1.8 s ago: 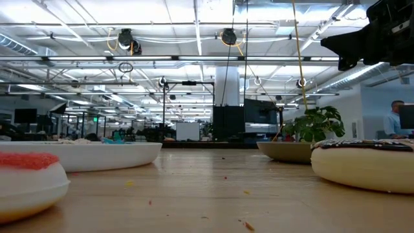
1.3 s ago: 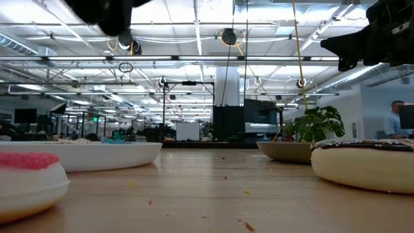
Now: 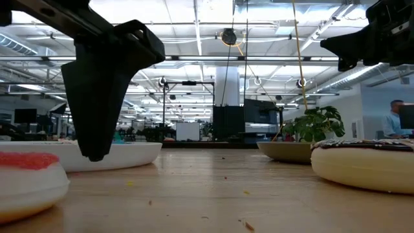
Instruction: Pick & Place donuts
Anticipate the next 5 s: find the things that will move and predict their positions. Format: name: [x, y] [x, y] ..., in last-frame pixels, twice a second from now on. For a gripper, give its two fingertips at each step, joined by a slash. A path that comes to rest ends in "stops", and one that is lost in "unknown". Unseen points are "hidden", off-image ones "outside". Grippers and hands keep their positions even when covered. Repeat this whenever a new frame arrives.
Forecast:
red-frosted donut: [26, 186] [27, 186] [29, 186] [30, 185] hidden hidden [117, 66] [106, 129] [105, 146] [110, 151] [111, 151]
robot's left gripper: [94, 152]/outside [69, 178]/outside [84, 184]/outside [68, 187]/outside [118, 52]/[70, 23] outside [128, 78]/[117, 74] [118, 138]/[107, 138] [118, 153]/[107, 156] [127, 146]/[102, 151] [126, 68]/[98, 48]

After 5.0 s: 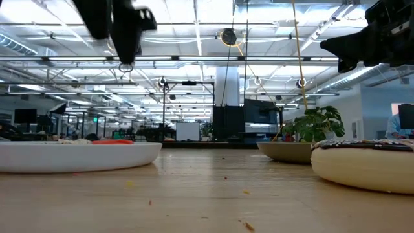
robot's left gripper: [126, 68]/[98, 48] outside outside outside [92, 33]/[92, 33] [79, 21]/[79, 21] [82, 47]/[79, 46] [85, 43]/[83, 41] [92, 45]/[90, 44] [93, 46]/[91, 46] [93, 43]/[91, 42]
robot's right gripper: [324, 48]/[324, 48] [324, 49]/[324, 49] [327, 39]/[327, 39] [327, 32]/[327, 32] [327, 36]/[327, 36] [325, 37]/[325, 37] [325, 37]/[325, 37] [316, 11]/[316, 11] outside outside outside

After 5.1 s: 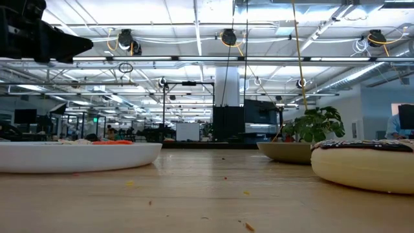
pink-frosted donut: hidden hidden hidden hidden hidden hidden [411, 18] [369, 11] [319, 44] [301, 101] [308, 129]
robot's right gripper: outside outside outside outside outside outside outside [383, 7]/[382, 8] [307, 51]/[306, 51] [289, 100]/[289, 101] [309, 127]/[308, 127]

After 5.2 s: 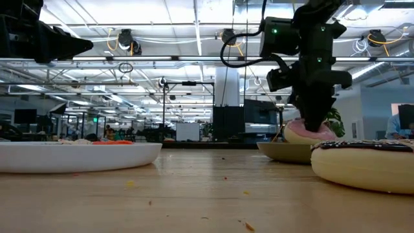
pink-frosted donut: [310, 134] [313, 139] [311, 143] [309, 147] stops
robot's left gripper: [93, 44]/[91, 44] [93, 44]/[91, 44] [93, 44]/[91, 44] [93, 46]/[91, 46] [93, 47]/[91, 47] [93, 48]/[91, 47] [93, 48]/[91, 47] [93, 47]/[91, 47] [93, 48]/[91, 47] stops
robot's right gripper: [307, 129]/[307, 129] [310, 134]/[308, 134] [306, 125]/[301, 126] [306, 92]/[300, 95] outside outside outside outside [374, 27]/[374, 27] [360, 54]/[359, 54] outside/[380, 95]

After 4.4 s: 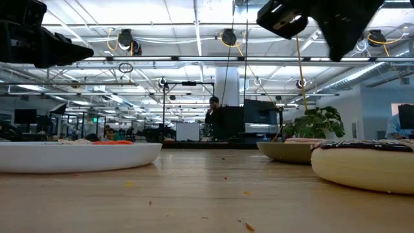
chocolate-frosted donut: [370, 166] [370, 166] [370, 166] [371, 167] [368, 167] [332, 82] [359, 82] [364, 120] [371, 136] [376, 139] [378, 140]
robot's right gripper: [344, 55]/[344, 55] outside/[379, 85] outside/[380, 126] outside/[380, 162] [396, 170]/[382, 167] [347, 79]/[344, 79] [366, 77]/[364, 77] [373, 123]/[371, 123] [378, 126]/[375, 125] [395, 125]/[374, 124] [370, 70]/[351, 77]

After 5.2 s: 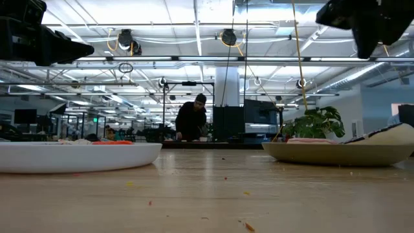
blue-frosted donut: hidden hidden hidden hidden hidden hidden hidden hidden [314, 14] [313, 50] [312, 110]
robot's right gripper: [379, 47]/[364, 53] outside outside outside outside outside outside outside [342, 45]/[340, 46] [281, 71]/[281, 72] [302, 123]/[301, 123]

